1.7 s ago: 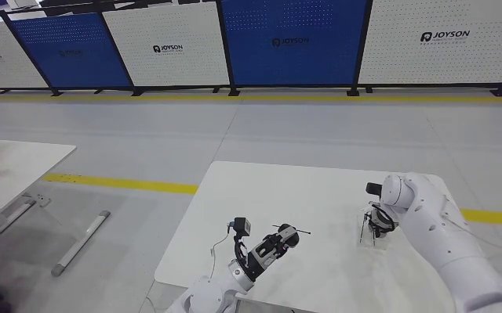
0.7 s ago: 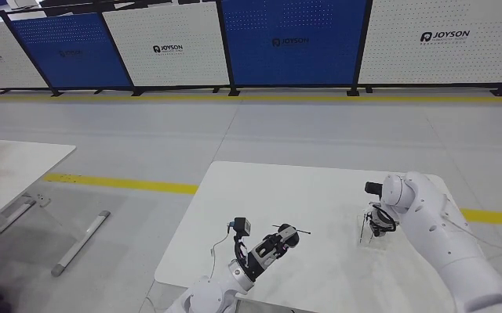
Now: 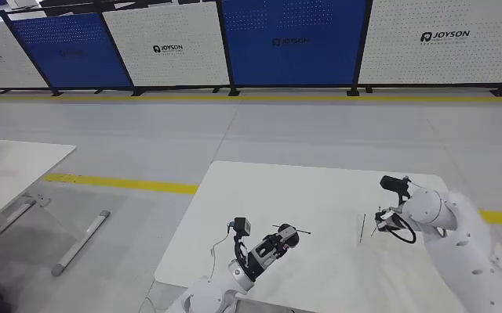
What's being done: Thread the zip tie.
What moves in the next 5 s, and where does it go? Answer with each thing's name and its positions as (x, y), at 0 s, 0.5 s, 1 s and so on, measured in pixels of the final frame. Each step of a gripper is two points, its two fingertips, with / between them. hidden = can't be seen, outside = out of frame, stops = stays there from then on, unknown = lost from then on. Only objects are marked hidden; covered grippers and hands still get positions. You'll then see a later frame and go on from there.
black zip tie: (292, 229) (292, 229) (292, 229) (292, 229) (292, 229) (292, 229) (292, 229) (292, 229) (295, 232) (300, 236) (303, 238)
black zip tie: (376, 221) (378, 221) (380, 221) (376, 219) (374, 215) (371, 216) (369, 221) (367, 225) (361, 227) (355, 228) (350, 229)
robot's left gripper: (295, 226)/(295, 225) (295, 226)/(295, 225) (295, 226)/(295, 225) (295, 226)/(295, 225) (295, 226)/(295, 225) (295, 226)/(295, 225) (295, 226)/(295, 225) (295, 226)/(295, 225) (295, 226)/(295, 225) (295, 226)/(295, 225) (308, 235)/(308, 235)
robot's right gripper: (376, 223)/(377, 223) (379, 224)/(379, 225) (377, 221)/(378, 221) (374, 219)/(374, 219) (371, 216)/(371, 216) (372, 214)/(372, 215) (368, 215)/(368, 215) (363, 225)/(363, 225) (354, 221)/(354, 221) (347, 227)/(347, 227) (347, 227)/(347, 227)

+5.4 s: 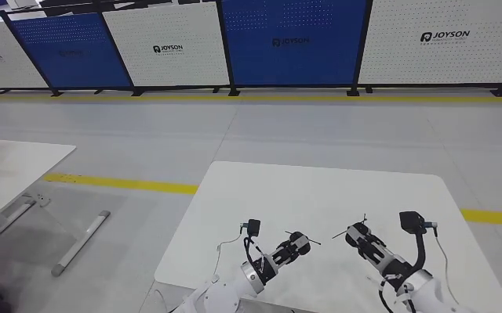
black zip tie: (350, 229) (369, 238) (374, 236) (369, 237) (364, 238) (360, 239) (359, 239) (357, 239) (352, 240) (347, 242) (346, 240)
robot's left gripper: (308, 235)/(308, 235) (308, 235)/(308, 235) (308, 235)/(308, 235) (308, 235)/(308, 235) (317, 228)/(317, 228) (317, 232)/(317, 232) (313, 233)/(313, 233) (307, 233)/(308, 233) stops
robot's right gripper: (347, 227)/(348, 227) (366, 235)/(366, 235) (372, 234)/(372, 234) (360, 237)/(360, 237) (360, 237)/(360, 237) (356, 238)/(356, 238) (356, 237)/(356, 238) (356, 237)/(356, 238) (345, 240)/(346, 240) stops

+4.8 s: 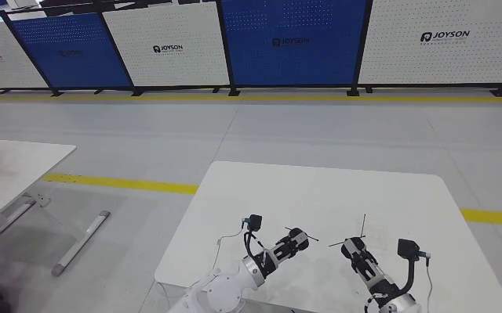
black zip tie: (347, 242) (343, 238) (339, 235) (336, 232) (336, 234) (335, 234) (334, 233) (336, 233) (336, 233) (336, 232) (340, 235)
robot's right gripper: (345, 239)/(345, 239) (340, 233)/(340, 233) (335, 232)/(335, 232) stops

